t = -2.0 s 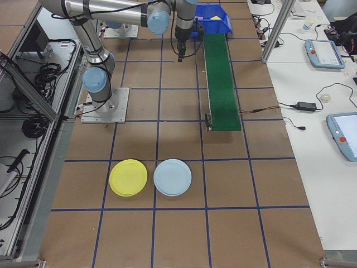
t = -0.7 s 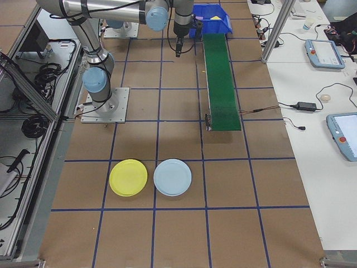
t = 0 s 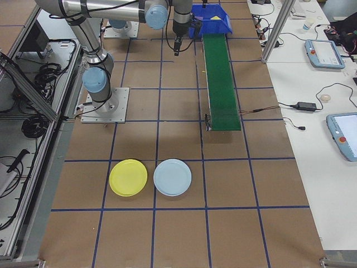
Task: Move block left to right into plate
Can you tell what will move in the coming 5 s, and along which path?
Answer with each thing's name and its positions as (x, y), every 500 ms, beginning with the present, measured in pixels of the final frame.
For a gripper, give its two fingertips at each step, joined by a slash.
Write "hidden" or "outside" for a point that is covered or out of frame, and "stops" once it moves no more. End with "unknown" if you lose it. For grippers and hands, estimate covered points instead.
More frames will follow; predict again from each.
purple block: hidden hidden hidden hidden (209, 8) (211, 17) (213, 29) (214, 36) (215, 40) (215, 45) (215, 49)
left gripper: (176, 55)/(177, 52) (177, 56)/(178, 53) (177, 57)/(178, 54) (177, 58)/(178, 55) (177, 59)/(178, 56) (178, 59)/(179, 56) (178, 60)/(179, 56) (186, 61)/(187, 57) (198, 63)/(199, 59) (210, 64)/(210, 60) (219, 65)/(219, 61)
right gripper: (204, 8)/(204, 4) (202, 14)/(202, 11) (202, 16)/(202, 12) (205, 12)/(205, 9) (208, 9)/(208, 6) (211, 17)/(211, 13) (213, 29)/(213, 26) (215, 30)/(215, 26) (215, 25)/(215, 21) (216, 20)/(216, 16) (215, 16)/(215, 12)

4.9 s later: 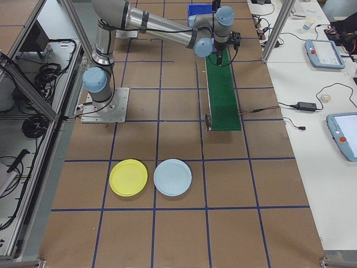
purple block: (215, 48) (216, 51) (217, 54) (217, 57) (217, 60) (218, 64) (218, 67) (218, 80) (219, 93) (210, 113) (187, 145)
yellow block: hidden hidden hidden hidden (211, 7) (210, 14) (210, 20) (212, 25) (214, 30) (215, 35) (216, 38)
left gripper: (219, 65)/(219, 61) (220, 66)/(220, 62) (221, 67)/(221, 63) (220, 67)/(220, 62) (220, 67)/(220, 62) (220, 69)/(220, 64) (220, 71)/(219, 65) (221, 83)/(219, 77) (223, 96)/(219, 90) (216, 116)/(210, 110) (193, 149)/(187, 143)
right gripper: (215, 15)/(215, 12) (215, 19)/(215, 15) (216, 20)/(216, 16) (214, 15)/(214, 11) (210, 8)/(210, 4) (210, 14)/(210, 10) (210, 21)/(210, 17) (212, 26)/(212, 22) (214, 31)/(214, 27) (215, 33)/(215, 30) outside

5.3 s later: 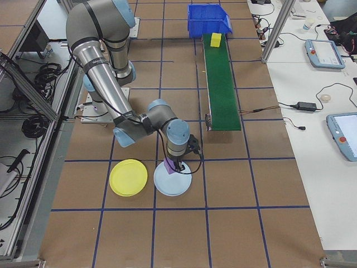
yellow block: (216, 40) (216, 43) (217, 46) (217, 49) hidden hidden (219, 61) (219, 65) (220, 69) (220, 73) (221, 76)
left gripper: (179, 170)/(172, 164) (182, 176)/(174, 167) (196, 151)/(190, 144) (209, 123)/(206, 117) (213, 104)/(212, 98) (216, 84)/(217, 79) (220, 79)/(220, 74) (219, 78)/(220, 73) (218, 79)/(219, 72) (220, 80)/(220, 74) (221, 82)/(221, 75)

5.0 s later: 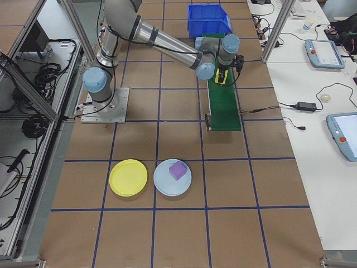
yellow block: (221, 76) (222, 81) (224, 86) (192, 119) (161, 152) (144, 164) (134, 167) (125, 170) stops
left gripper: (221, 82)/(221, 75) (224, 87)/(222, 80) (227, 91)/(223, 84) (194, 124)/(192, 117) (161, 158)/(161, 149) (150, 169)/(150, 161) (148, 170)/(149, 163) (149, 167)/(150, 160) (170, 122)/(170, 116) (191, 78)/(191, 73) (192, 63)/(192, 59)

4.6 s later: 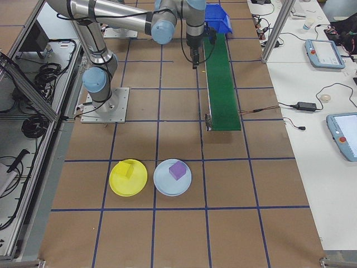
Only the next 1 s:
left gripper: (195, 69)/(195, 64) (191, 62)/(191, 58) (187, 55)/(188, 51)

